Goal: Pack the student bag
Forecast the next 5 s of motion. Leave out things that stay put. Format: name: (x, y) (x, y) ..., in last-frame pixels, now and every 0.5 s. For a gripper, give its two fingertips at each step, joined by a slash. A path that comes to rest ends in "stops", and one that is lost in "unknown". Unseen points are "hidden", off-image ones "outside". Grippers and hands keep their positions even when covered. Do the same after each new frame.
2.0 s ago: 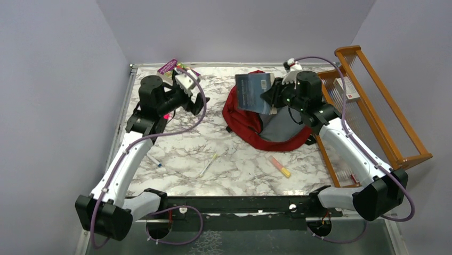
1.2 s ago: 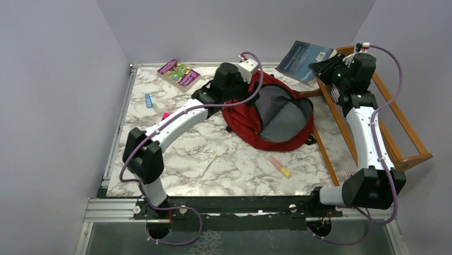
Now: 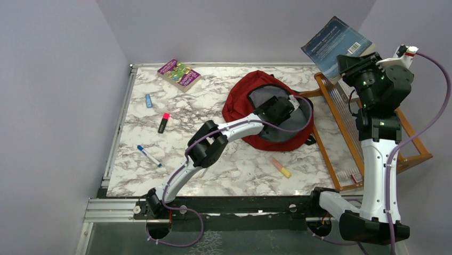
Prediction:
blue book: (338, 49) (327, 68) (324, 75) (301, 91) (278, 107) (267, 104) (254, 101) (251, 101) (252, 102) (253, 103) hidden
red backpack: (268, 111) (267, 109) (265, 106) (266, 109) (267, 111) (267, 113) (258, 108) (254, 107) stops
robot's left gripper: (262, 107)/(270, 118) (261, 109)/(261, 109) (251, 88)/(251, 88) (251, 90)/(251, 90) (259, 92)/(259, 92) (259, 96)/(259, 96) (254, 94)/(254, 94) (248, 93)/(248, 93) (247, 93)/(247, 93) (244, 94)/(248, 95) (212, 79)/(224, 80)
robot's right gripper: (342, 56)/(344, 58) (332, 72)/(334, 74) (328, 78)/(330, 80) (288, 102)/(289, 104) (281, 107)/(282, 109) (270, 101)/(271, 103) (250, 95)/(251, 97) (248, 97)/(251, 103) (255, 99)/(262, 107) (272, 108)/(282, 116) (271, 85)/(283, 88)

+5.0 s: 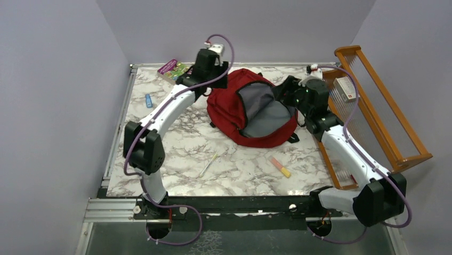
purple paperback book: (179, 75) (179, 75) (179, 75) (179, 75) (179, 75) (181, 75) (186, 75) (193, 75) (201, 78) stops
robot's left gripper: (216, 80)/(227, 81) (174, 78)/(186, 74) (164, 76)/(174, 70) (161, 56)/(173, 52) (157, 61)/(169, 59) (159, 69)/(170, 66) (163, 71)/(171, 69) (171, 77)/(177, 77) (187, 90)/(190, 89) (178, 94)/(187, 93) (175, 72)/(187, 72)
robot's right gripper: (273, 88)/(286, 92) (233, 67)/(244, 66) (207, 77)/(216, 74) (214, 94)/(223, 91) (223, 100)/(232, 96) (226, 107)/(236, 103) (226, 107)/(235, 103) (227, 108)/(237, 105) (228, 111)/(238, 108) stops

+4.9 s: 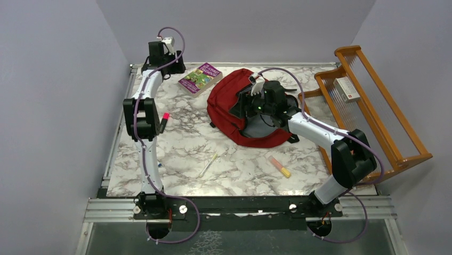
purple paperback book: (201, 79) (201, 79) (200, 79) (199, 82) (198, 82) (198, 82) (198, 82) (198, 83) (195, 93) (192, 102) (192, 103)
robot's left gripper: (172, 69)/(185, 68) (179, 79)/(190, 79) (185, 82)/(190, 83) (187, 93)/(190, 93) (176, 107)/(179, 107) (175, 99)/(183, 98) (179, 84)/(189, 81) (186, 89)/(196, 86) (184, 101)/(194, 98) (175, 104)/(186, 100) (175, 104)/(186, 100)
robot's right gripper: (229, 111)/(238, 108) (229, 111)/(238, 108) (229, 114)/(239, 110) (230, 117)/(239, 114) (226, 108)/(235, 105) (204, 78)/(214, 76) (206, 82)/(213, 82) (206, 88)/(209, 87) (203, 96)/(206, 95) (198, 101)/(206, 96) (197, 95)/(205, 93)

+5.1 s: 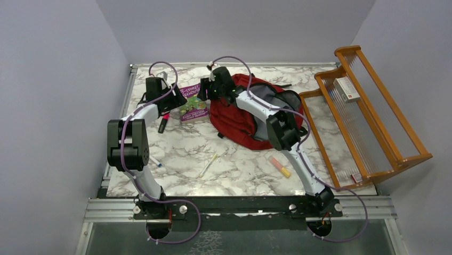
purple paperback book: (192, 103) (193, 103) (193, 102) (194, 102) (196, 101) (200, 98) (199, 91) (210, 104) (218, 113) (226, 128) (226, 128)
robot's left gripper: (175, 105)/(186, 100) (175, 105)/(186, 100) (177, 108)/(187, 102) (179, 112)/(189, 105) (187, 109)/(192, 105) (191, 102)/(193, 100) (189, 89)/(191, 88) (203, 104)/(206, 106) (205, 113)/(207, 116) (210, 125)/(211, 131) (213, 123)/(213, 129)
robot's right gripper: (197, 97)/(206, 96) (198, 102)/(206, 101) (201, 101)/(203, 101) (206, 101)/(206, 101) (207, 100)/(207, 100) (208, 99)/(210, 100) (215, 85)/(223, 83) (240, 99)/(251, 86) (257, 121)/(264, 99) (251, 130)/(253, 107) (244, 129)/(243, 109)

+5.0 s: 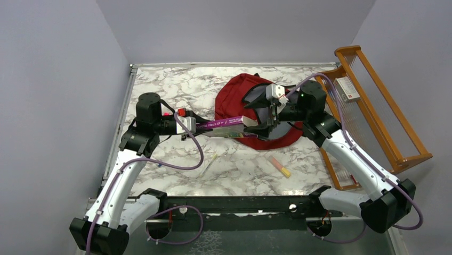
purple paperback book: (226, 127) (226, 126) (228, 128) (233, 120) (249, 107) (278, 85) (327, 60) (349, 68) (352, 75) (340, 80) (323, 91)
robot's left gripper: (213, 123)/(213, 129) (214, 121)/(215, 127) (215, 121)/(215, 126) (212, 103)/(217, 119) (203, 92)/(213, 103) (205, 86)/(218, 93) (243, 83)/(256, 90) (265, 100)/(276, 107) (260, 106)/(271, 117) (256, 106)/(264, 115) (257, 105)/(257, 105)
robot's right gripper: (244, 129)/(244, 109) (239, 131)/(238, 117) (238, 128)/(238, 124) (243, 124)/(245, 120) (254, 114)/(258, 113) (281, 85)/(285, 87) (322, 71)/(326, 74) (344, 79)/(348, 83) (346, 87)/(350, 90) (336, 91)/(340, 94) (324, 96)/(328, 99)

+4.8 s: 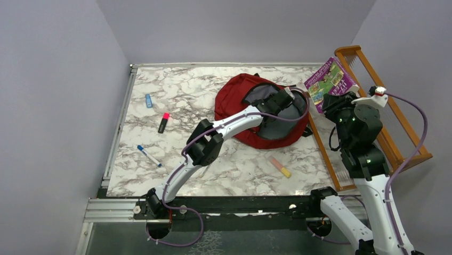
blue book: hidden hidden (259, 107) (257, 108) (256, 108) (254, 109) (254, 109) (252, 109) (251, 109) (247, 110) (244, 111)
purple paperback book: (331, 85) (313, 98) (294, 110) (283, 109) (272, 107) (262, 106) (258, 105) (256, 104) (254, 104) (249, 105) (243, 106)
red backpack: (261, 111) (260, 110) (259, 109) (259, 109) (260, 110) (260, 110) (260, 110) (261, 111) (258, 111) (253, 112) (247, 114)
robot's left gripper: (258, 108)/(261, 111) (251, 98)/(251, 98) (250, 99)/(250, 99) (250, 98)/(250, 98) (251, 98)/(251, 98) (253, 99)/(253, 99) (251, 101)/(251, 101) (247, 100)/(247, 100) (243, 101)/(243, 101) (229, 95)/(229, 95) (218, 90)/(218, 90)
robot's right gripper: (328, 94)/(333, 97) (316, 99)/(319, 102) (295, 114)/(298, 117) (279, 108)/(281, 111) (268, 101)/(270, 104) (254, 100)/(255, 103) (246, 99)/(249, 102) (247, 100)/(256, 109) (256, 102)/(269, 109) (268, 111)/(282, 117) (269, 113)/(283, 119)

